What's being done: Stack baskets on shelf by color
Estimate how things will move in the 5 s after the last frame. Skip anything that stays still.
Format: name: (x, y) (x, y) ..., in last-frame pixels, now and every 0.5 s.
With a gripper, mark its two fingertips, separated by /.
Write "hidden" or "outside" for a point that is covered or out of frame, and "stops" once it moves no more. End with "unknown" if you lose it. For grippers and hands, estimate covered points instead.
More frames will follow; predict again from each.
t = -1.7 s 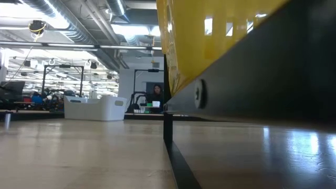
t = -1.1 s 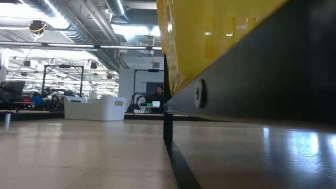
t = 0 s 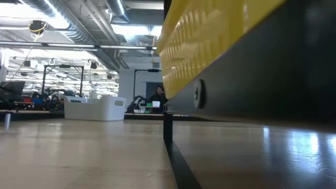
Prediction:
yellow plastic basket: (216, 45) (220, 43) (223, 41) (227, 40) stops
white plastic basket: (96, 109) (96, 109) (96, 109) (96, 109) (96, 109) (96, 109) (96, 109) (96, 109) (96, 109) (97, 108) (118, 101)
black robot gripper: outside outside outside outside (103, 32)/(107, 30) (116, 68)/(120, 67) (121, 89)/(124, 89) (122, 94)/(125, 93) (124, 100)/(126, 98) (124, 105)/(125, 103) (132, 100)/(134, 99)

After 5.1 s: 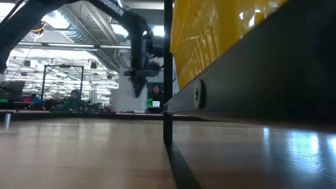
white plastic basket: (129, 98) (164, 74) hidden hidden hidden hidden hidden hidden hidden hidden hidden
black robot gripper: (136, 97)/(138, 96) (163, 66)/(165, 65) outside outside outside outside outside outside outside outside outside

